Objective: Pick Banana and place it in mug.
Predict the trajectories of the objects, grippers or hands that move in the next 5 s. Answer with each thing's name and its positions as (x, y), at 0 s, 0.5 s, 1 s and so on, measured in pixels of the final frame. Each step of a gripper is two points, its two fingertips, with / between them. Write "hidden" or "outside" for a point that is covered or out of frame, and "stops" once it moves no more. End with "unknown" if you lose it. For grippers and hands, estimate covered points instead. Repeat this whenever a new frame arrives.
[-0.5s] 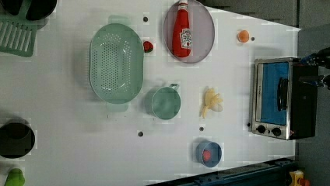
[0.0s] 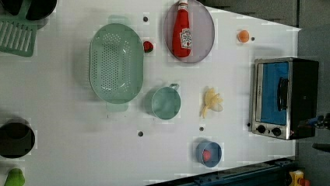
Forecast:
peeled toy banana: (212, 102) (212, 102) (212, 102) (212, 102) (209, 103) (220, 93) (251, 94) (281, 96) (252, 111) (197, 118) (173, 116)
robot gripper: (312, 146)/(299, 124) (271, 130)/(264, 117) (230, 114)/(230, 110) (206, 100)/(213, 100) (202, 103)/(207, 102) (216, 94)/(219, 93) (246, 94)/(250, 95) (277, 95)/(281, 96) (247, 110)/(252, 111) (192, 117)/(196, 118) (170, 115)/(174, 115)

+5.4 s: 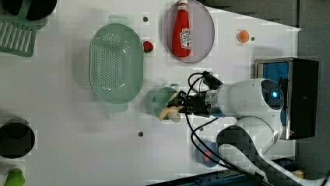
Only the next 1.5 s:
peeled toy banana: (172, 107) (168, 106) (165, 104) (162, 103)
robot gripper: (168, 105)/(176, 110) (205, 97)/(214, 109) (243, 88)/(252, 108) (281, 80)/(290, 106)

